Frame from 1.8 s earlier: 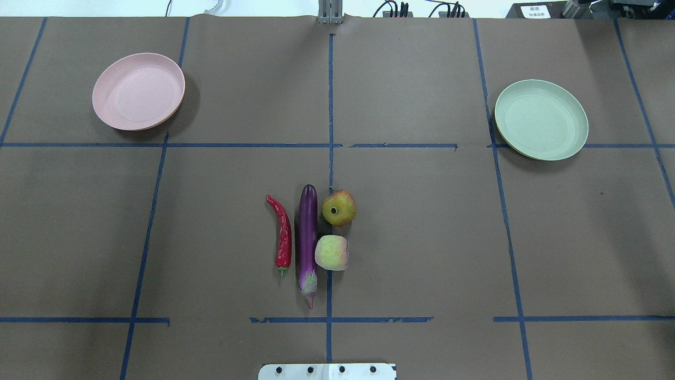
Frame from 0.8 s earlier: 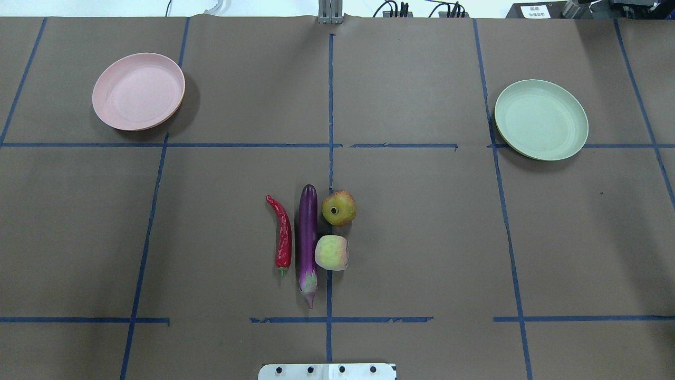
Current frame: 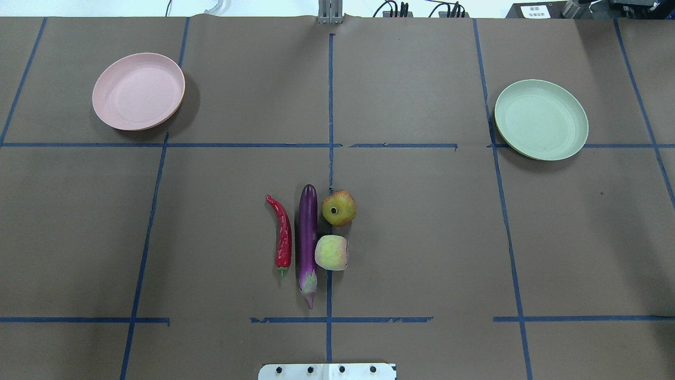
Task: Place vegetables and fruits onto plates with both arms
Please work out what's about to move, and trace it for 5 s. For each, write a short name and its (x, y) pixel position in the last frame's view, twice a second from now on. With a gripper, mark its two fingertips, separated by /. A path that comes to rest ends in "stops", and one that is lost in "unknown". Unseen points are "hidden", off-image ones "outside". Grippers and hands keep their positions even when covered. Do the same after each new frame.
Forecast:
purple eggplant: (308, 243) (308, 243) (308, 243) (308, 243) (307, 243) (306, 243) (291, 240) stops
pale green-pink peach: (331, 252) (331, 252) (331, 252) (331, 252) (330, 253) (328, 254) (328, 254) (351, 251) (403, 227) (492, 165) (545, 126)
robot's left gripper: outside outside outside outside outside outside outside outside outside/(0, 196) (104, 192)/(136, 196) (222, 216)/(258, 221)
robot's right gripper: outside (669, 202)/outside (522, 184)/(560, 187) (390, 217)/(430, 226) (328, 237)/(369, 245) (313, 243)/(353, 251) (315, 240)/(344, 246) (331, 237)/(358, 242) (387, 217)/(415, 221) (471, 159)/(496, 157) (547, 110)/(572, 104)

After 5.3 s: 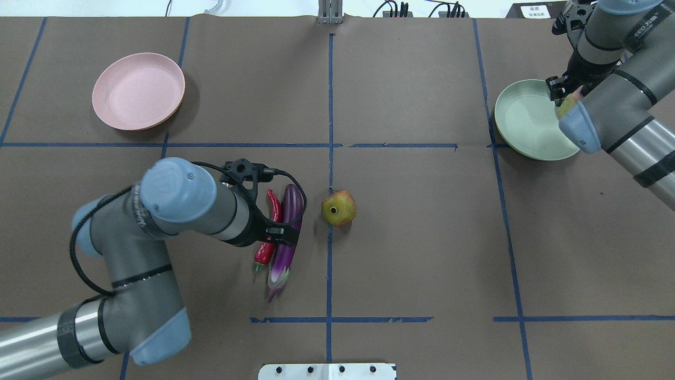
purple eggplant: (287, 240) (287, 240) (287, 240) (287, 240) (287, 240) (287, 240) (273, 186) (249, 115) (189, 75) (141, 56) (130, 61)
pale green-pink peach: (571, 107) (562, 108) (552, 113) (552, 113) (552, 113) (552, 113) hidden hidden (552, 113) stops
robot's left gripper: (252, 235)/(291, 240) (258, 265)/(299, 272) (261, 294)/(302, 304) (261, 288)/(299, 297) (262, 283)/(296, 291) (266, 280)/(294, 286) (281, 242)/(296, 244) (248, 162)/(264, 160) (186, 112)/(198, 110) (146, 97)/(158, 95) (134, 100)/(146, 98)
robot's right gripper: (557, 104)/(581, 97) (547, 103)/(570, 96) (522, 99)/(559, 89) (493, 100)/(530, 93) (484, 105)/(522, 98) (478, 111)/(515, 104) (474, 121)/(513, 115) (416, 163)/(456, 165) (359, 190)/(397, 205) (335, 193)/(369, 215) (324, 204)/(356, 227)

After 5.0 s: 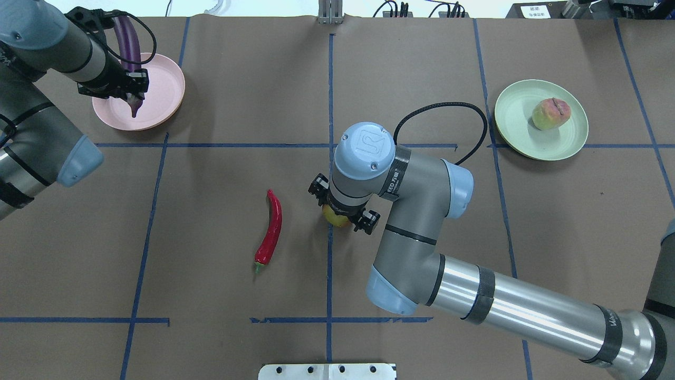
red chili pepper: (271, 231) (271, 231) (271, 231) (271, 231) (271, 231) (271, 232) (272, 230) (268, 206) (190, 110) (136, 89) (108, 88)
purple eggplant: (130, 61) (134, 68) (137, 74) stops
green-red pomegranate: (339, 208) (370, 183) (402, 159) (465, 125) (521, 102) (531, 97) (522, 96) stops
robot's left gripper: (134, 100)/(146, 98) (135, 106)/(146, 105) (143, 110)/(175, 103) (222, 167)/(256, 156) (249, 199)/(285, 189) (258, 238)/(296, 229) (266, 252)/(293, 249) (273, 222)/(284, 220) (195, 130)/(206, 129) (118, 103)/(129, 104) (102, 103)/(126, 105)
robot's right gripper: (324, 205)/(356, 227) (326, 211)/(351, 228) (358, 178)/(387, 192) (461, 130)/(493, 134) (521, 112)/(555, 110) (516, 107)/(557, 105) (513, 102)/(554, 101) (522, 109)/(565, 109) (536, 121)/(581, 124) (543, 130)/(589, 135) (545, 136)/(589, 144)

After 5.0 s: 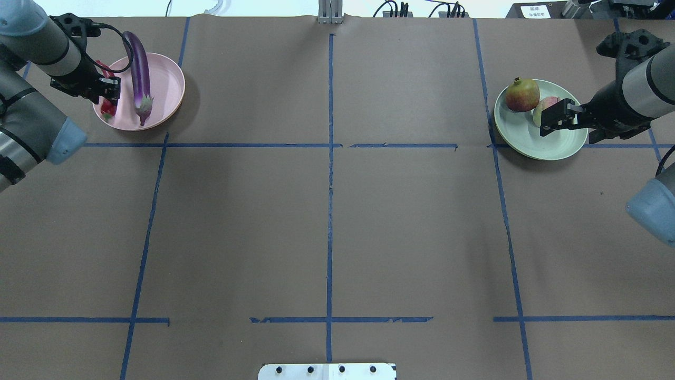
red chili pepper: (108, 89) (124, 97) stops
robot's left gripper: (102, 103)/(126, 104) (48, 109)/(82, 110) outside/(32, 131) outside outside outside outside outside outside stops
robot's right gripper: (545, 136)/(589, 144) (613, 138)/(657, 142) (668, 142)/outside outside outside outside outside outside outside stops

